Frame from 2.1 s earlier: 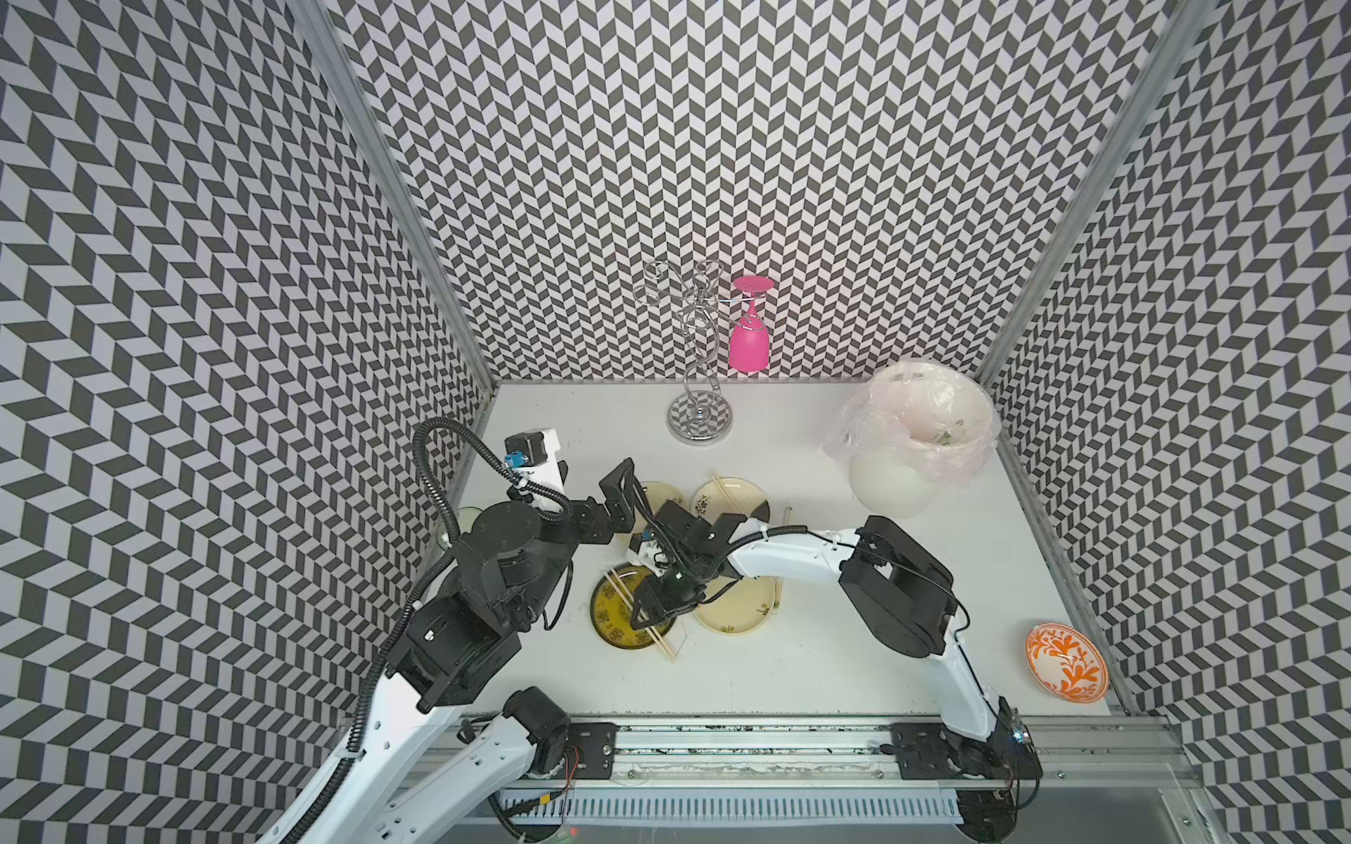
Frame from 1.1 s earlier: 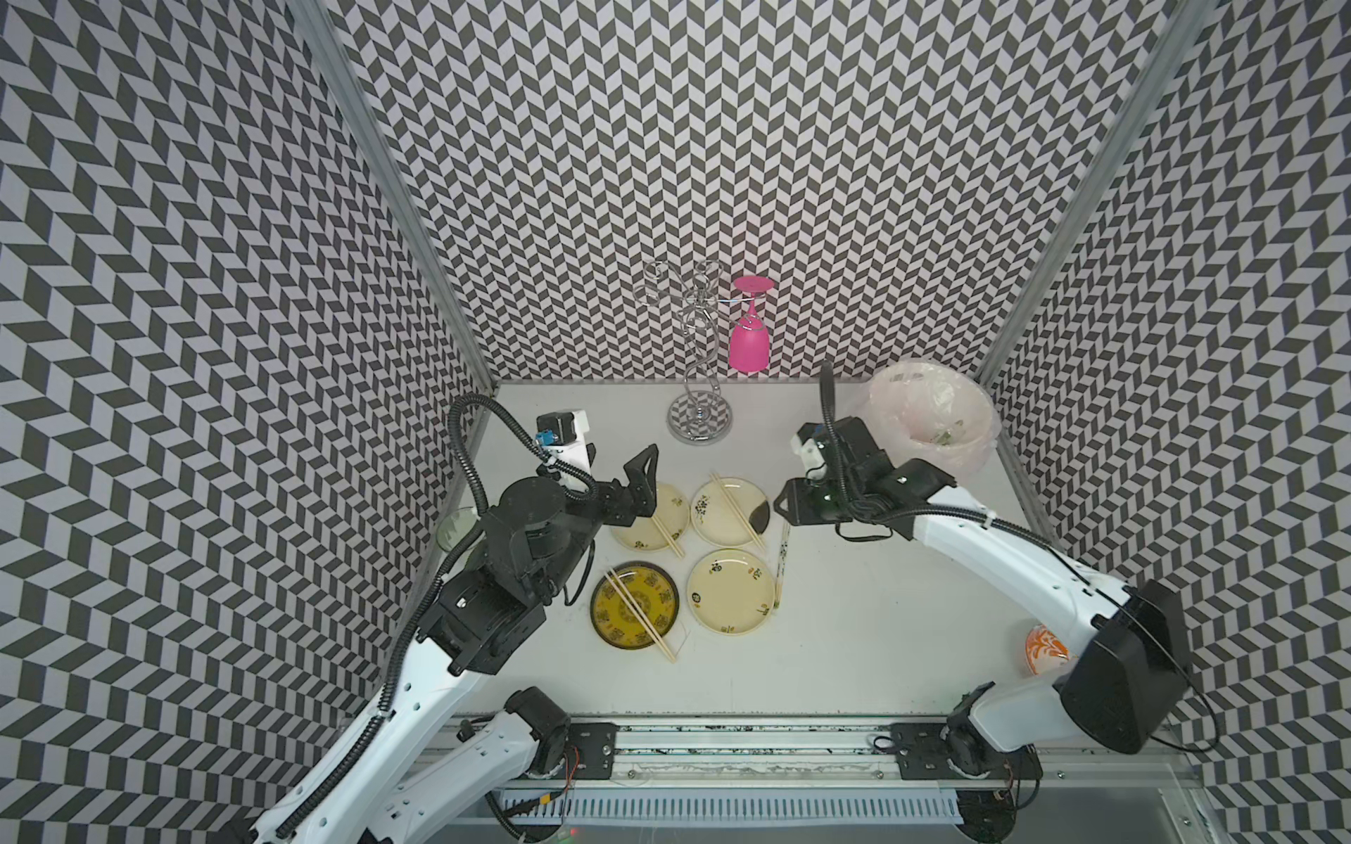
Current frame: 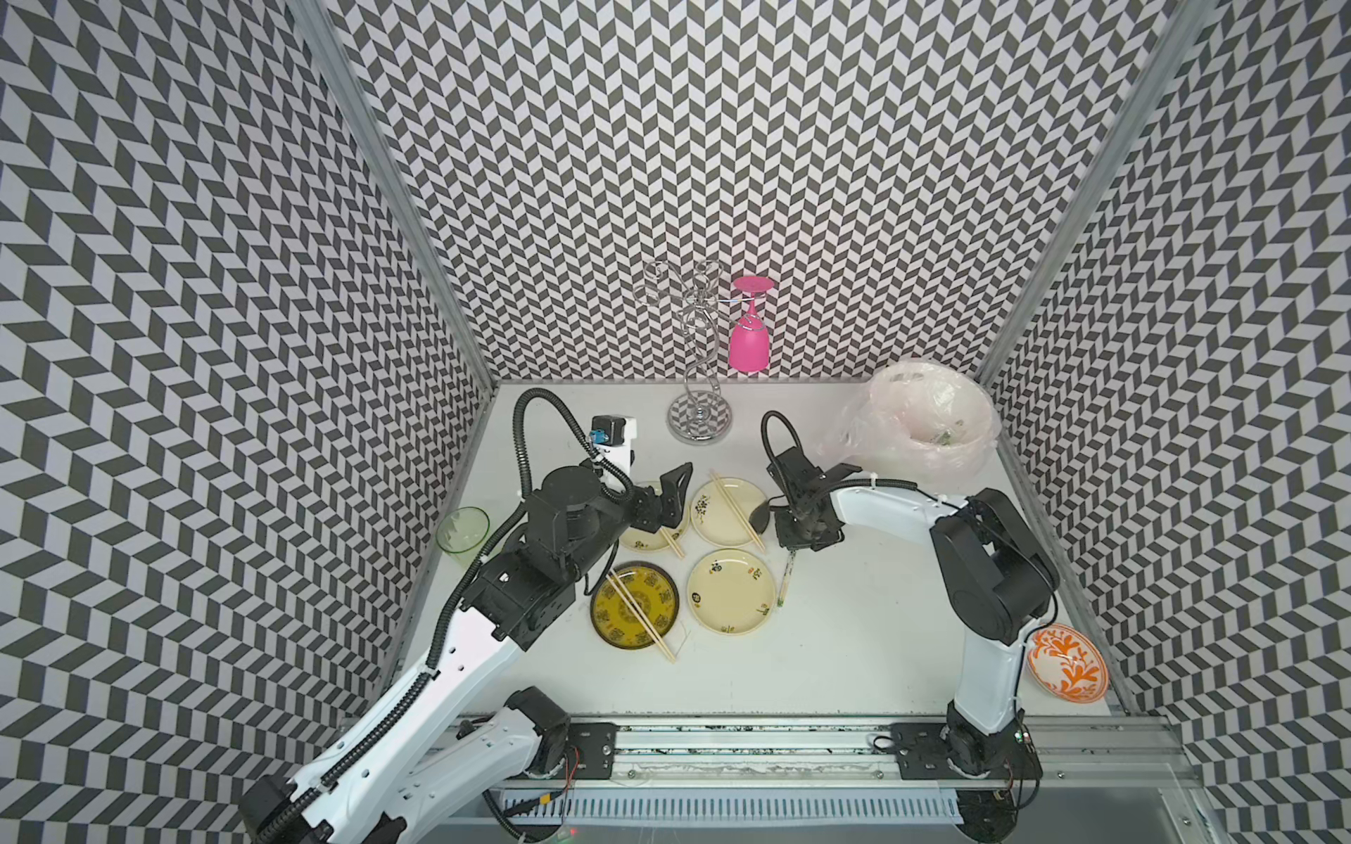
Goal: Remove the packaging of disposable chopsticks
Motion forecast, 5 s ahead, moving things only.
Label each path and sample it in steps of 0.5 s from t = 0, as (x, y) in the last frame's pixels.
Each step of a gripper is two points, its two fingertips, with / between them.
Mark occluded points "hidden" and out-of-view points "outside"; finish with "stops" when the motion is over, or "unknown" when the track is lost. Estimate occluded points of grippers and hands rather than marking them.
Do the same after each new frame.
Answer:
pair of wooden chopsticks: (790, 557) (817, 565) (823, 561) (833, 516) (818, 528) (802, 533) (802, 507) (796, 490) (796, 500) stops
clear printed chopstick wrapper: (790, 557) (817, 565) (823, 559) (833, 516) (818, 528) (802, 533) (802, 507) (796, 487) (796, 498) stops
robot's left gripper: (636, 454)/(691, 467) (653, 463)/(703, 476) (664, 464)/(713, 478) (744, 447)/(769, 484) (804, 466)/(810, 505) (818, 488)/(818, 491) (805, 447)/(806, 450) (759, 395)/(769, 428) (776, 413)/(780, 430) stops
robot's right gripper: (791, 540)/(804, 538) (812, 546)/(813, 546) (820, 536)/(822, 536) (839, 499)/(840, 497) (817, 514)/(817, 512) (799, 526)/(799, 523) (777, 539)/(778, 519) (774, 524)/(774, 521) (773, 536)/(773, 533) stops

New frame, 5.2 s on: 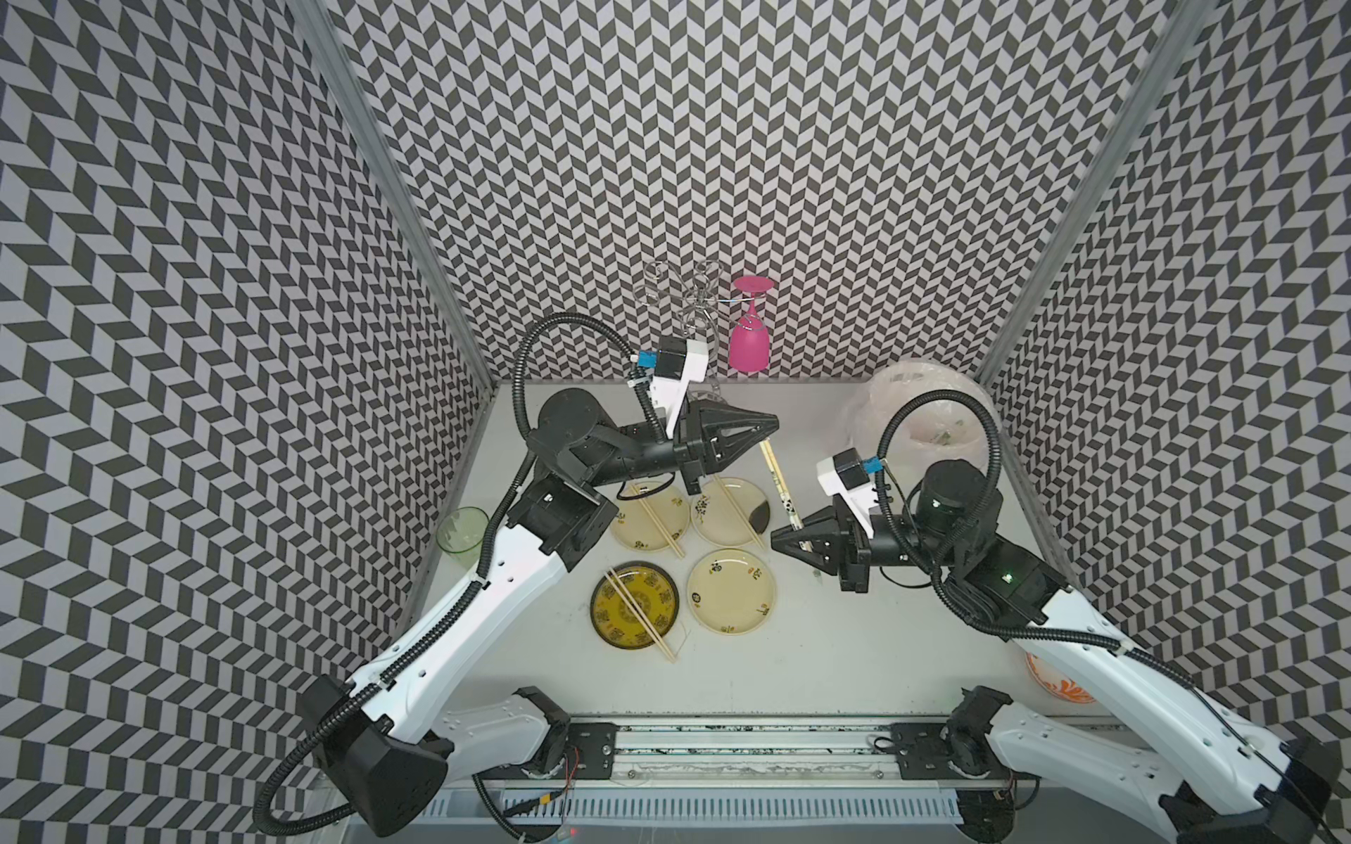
pair of wooden chopsticks: (790, 502) (785, 485) (795, 414) (801, 419) (798, 479) (762, 440) (726, 402) (708, 385) (703, 384) (697, 382) (650, 379)
clear printed chopstick wrapper: (790, 500) (784, 490) (788, 451) (768, 473) (768, 534) (758, 491) (747, 448) (745, 429) (747, 426) (745, 428) (894, 392)
robot's left gripper: (775, 419)/(775, 420) (768, 395)/(769, 396) (817, 475)/(818, 476) (725, 433)/(777, 478) (759, 407)/(783, 463) (789, 433)/(795, 470) (771, 413)/(772, 415) (715, 359)/(715, 361) (711, 361)/(711, 363) (702, 356)/(702, 358) (643, 345)/(643, 346)
robot's right gripper: (771, 544)/(771, 541) (756, 523)/(756, 521) (758, 440)/(759, 439) (764, 453)/(765, 451) (764, 511)/(764, 508) (759, 520)/(759, 517) (739, 487)/(743, 471) (743, 477)/(754, 445) (743, 475)/(749, 457) (741, 472)/(741, 470) (895, 407)/(896, 408)

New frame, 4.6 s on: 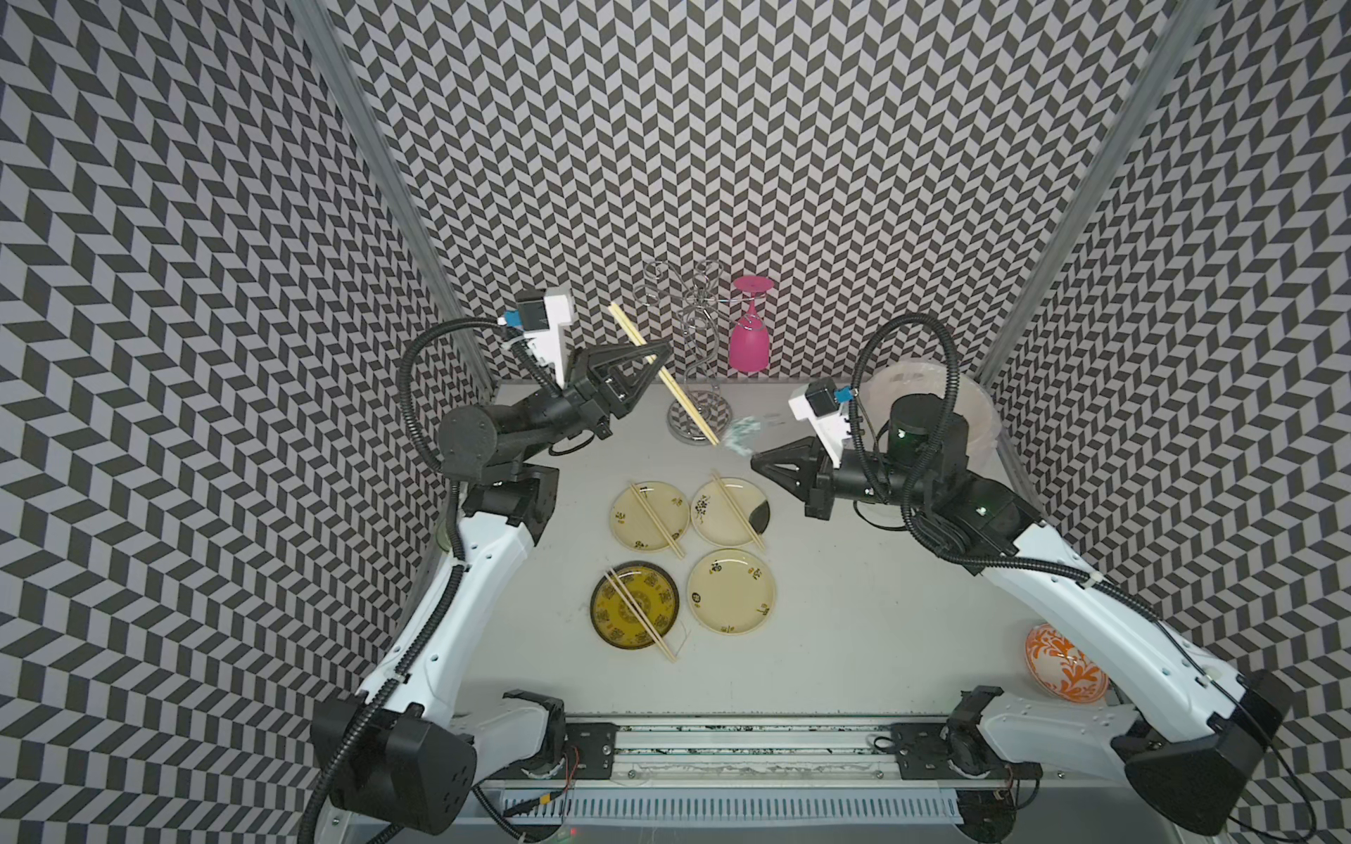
pair of wooden chopsticks: (663, 376) (647, 382) (663, 412) (673, 424) (672, 422) (680, 428) (690, 444) (698, 464) (705, 491) (713, 538) (721, 584)
clear printed chopstick wrapper: (743, 437) (935, 381) (931, 396) (936, 418) (944, 428) hidden hidden hidden (944, 428) stops
robot's left gripper: (668, 345)/(669, 347) (652, 353)/(653, 355) (666, 384)/(666, 386) (679, 397)/(680, 399) (677, 392)/(678, 394) (689, 400)/(690, 401) (704, 418)/(705, 420) (706, 422)/(706, 424) (698, 415)/(702, 432) (621, 382)/(648, 391) (613, 401)/(645, 406)
robot's right gripper: (754, 460)/(754, 458) (923, 403)/(925, 404) (917, 410)/(920, 412) (921, 394)/(947, 412) (926, 381)/(958, 401) (752, 496)/(754, 459) (705, 492)/(713, 464) (702, 477)/(703, 475) (712, 512)/(713, 511) (744, 565)/(744, 564) (744, 623)/(746, 622)

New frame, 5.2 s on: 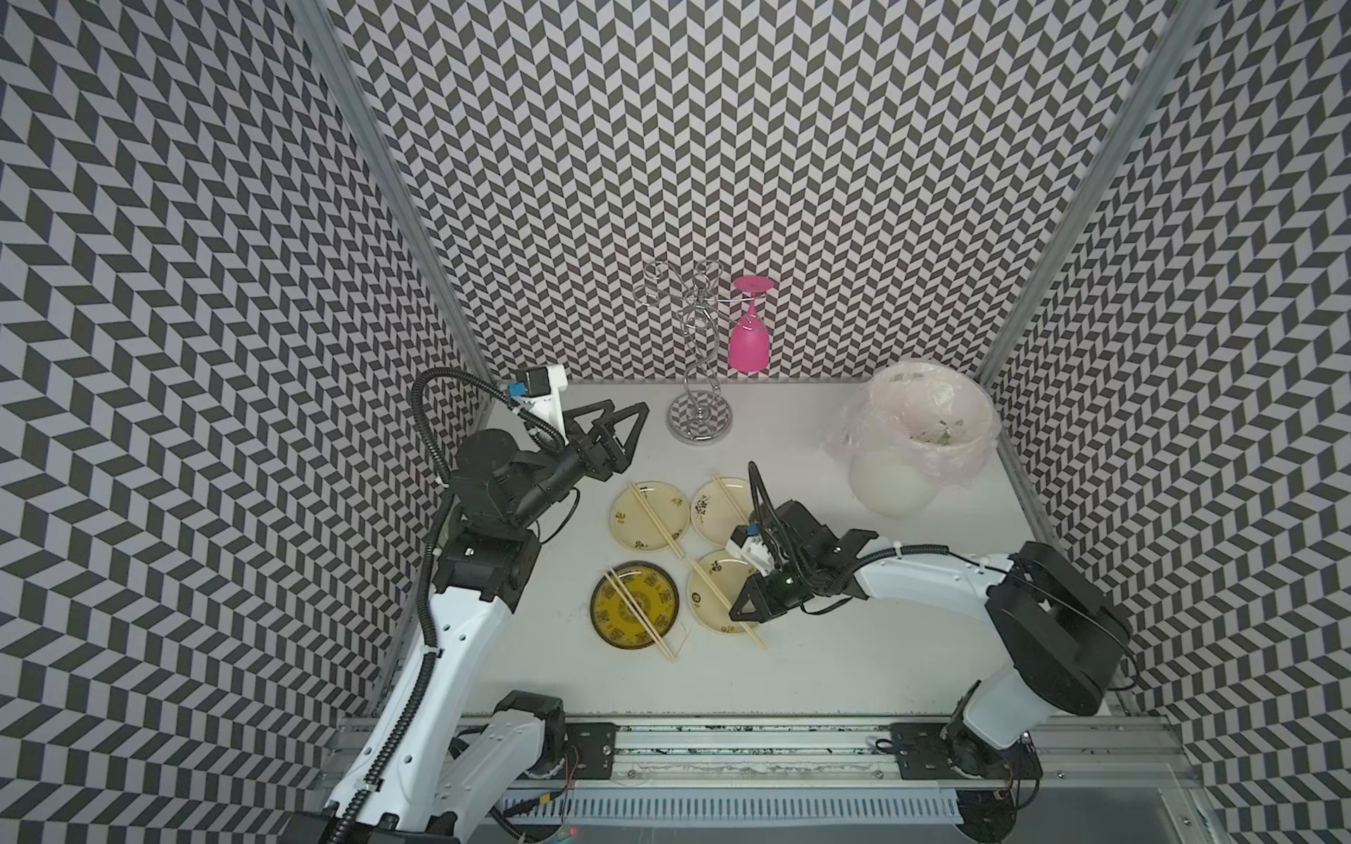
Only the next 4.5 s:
robot's left gripper: (613, 403)/(645, 407) (613, 403)/(645, 407) (613, 403)/(646, 408) (613, 404)/(646, 409) (552, 419)/(594, 410) (507, 490)/(554, 477) (506, 503)/(553, 494) (530, 492)/(577, 492) (544, 481)/(596, 484) (542, 481)/(594, 482)
robot's right gripper: (732, 616)/(733, 616) (728, 601)/(729, 601) (728, 605)/(734, 604) (730, 606)/(743, 602) (754, 507)/(774, 500) (852, 473)/(878, 466) (874, 487)/(900, 481) (907, 508)/(935, 506) (896, 501)/(950, 503) (903, 482)/(957, 488)

